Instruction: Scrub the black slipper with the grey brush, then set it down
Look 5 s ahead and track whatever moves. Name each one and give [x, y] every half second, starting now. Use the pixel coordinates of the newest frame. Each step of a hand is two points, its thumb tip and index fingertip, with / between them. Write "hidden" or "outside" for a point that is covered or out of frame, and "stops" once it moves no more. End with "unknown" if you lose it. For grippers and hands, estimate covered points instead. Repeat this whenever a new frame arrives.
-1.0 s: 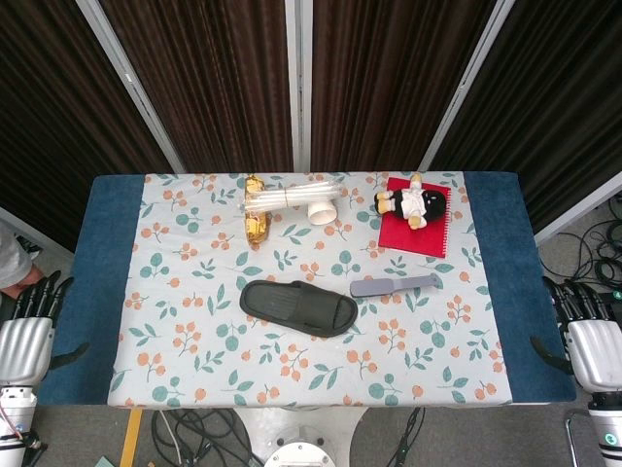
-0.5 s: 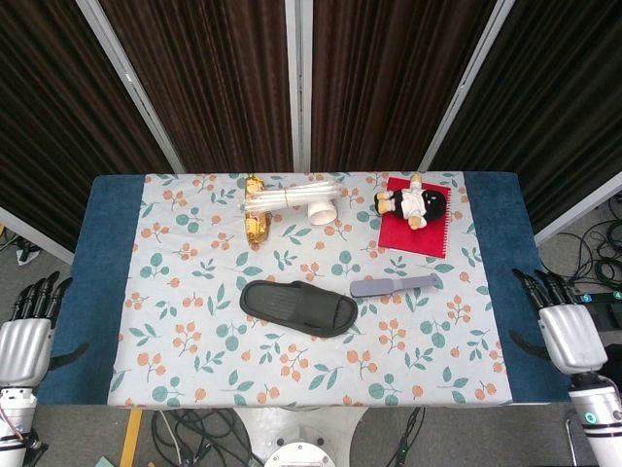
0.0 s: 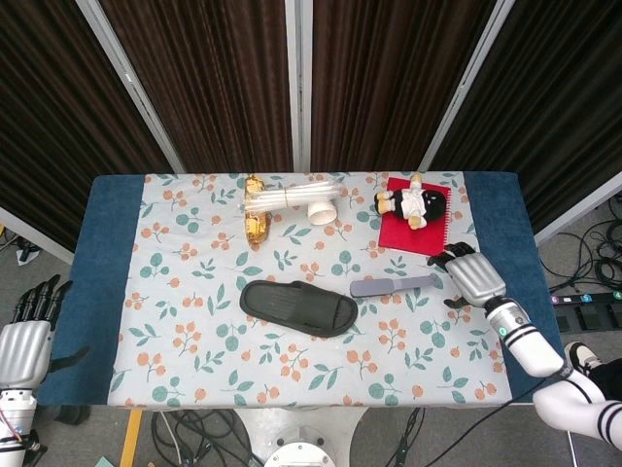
grey brush: [393, 285] [393, 285] [393, 285] [391, 289] [391, 289] [398, 276] [388, 282] [372, 283] [358, 290] [343, 304] [340, 306]
left robot hand: [89, 347]/[72, 281] [87, 348]/[70, 282] [83, 351]/[63, 285] [80, 351]/[58, 286] [85, 344]/[62, 280] [148, 320]/[148, 255] [239, 324]/[268, 267] [262, 324]/[292, 275] [264, 321]/[294, 282] stops
right robot hand: [445, 302]/[428, 263] [422, 301]/[407, 269] [413, 305]/[403, 277] [403, 310]/[397, 284] [402, 303]/[397, 286] [411, 290]/[405, 271] [402, 293]/[396, 275] [386, 294]/[379, 277] [370, 301]/[363, 284] [355, 313]/[346, 297] [354, 314]/[345, 298]

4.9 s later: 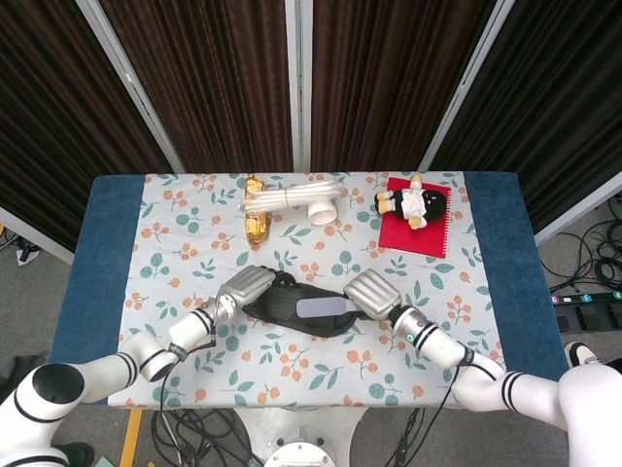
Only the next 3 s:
grey brush: [341, 306] [337, 306] [346, 299] [349, 313] [374, 285] [390, 281] [392, 281]
left robot hand: [264, 320]/[295, 284] [264, 320]/[295, 284] [264, 320]/[295, 284] [264, 320]/[295, 284] [269, 320]/[298, 271] [241, 291]/[264, 233] [152, 289]/[152, 225]
right robot hand: [355, 314]/[346, 298] [350, 314]/[340, 297] [360, 307]/[350, 290] [363, 321]/[352, 303] [387, 296]/[379, 278] [398, 293]/[390, 272] [436, 293]/[421, 235]

